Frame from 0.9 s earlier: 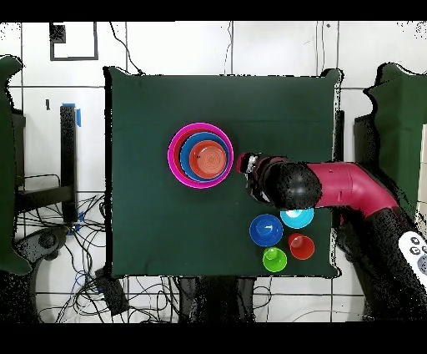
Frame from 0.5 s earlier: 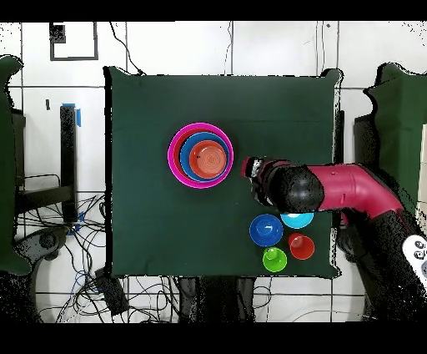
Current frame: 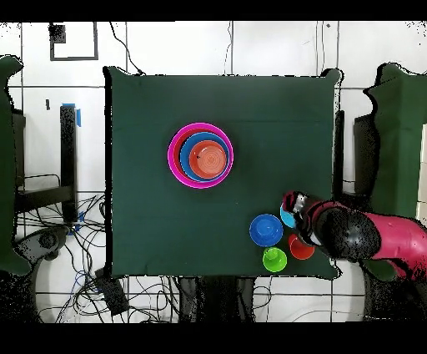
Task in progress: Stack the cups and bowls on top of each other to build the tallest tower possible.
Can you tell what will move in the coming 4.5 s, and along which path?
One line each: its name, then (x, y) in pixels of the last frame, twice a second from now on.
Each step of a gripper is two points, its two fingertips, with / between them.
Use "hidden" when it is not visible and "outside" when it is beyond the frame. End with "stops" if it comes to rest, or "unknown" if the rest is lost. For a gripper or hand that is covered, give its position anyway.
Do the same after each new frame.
gripper: (292, 196)/(305, 201) (304, 218)/(317, 223) (306, 213)/(320, 216) (295, 205)/(310, 205) (287, 203)/(302, 202) (278, 207)/(292, 204) (271, 210)/(285, 207) (264, 213)/(277, 209) (269, 214)/(282, 211) (292, 239)/(304, 242)

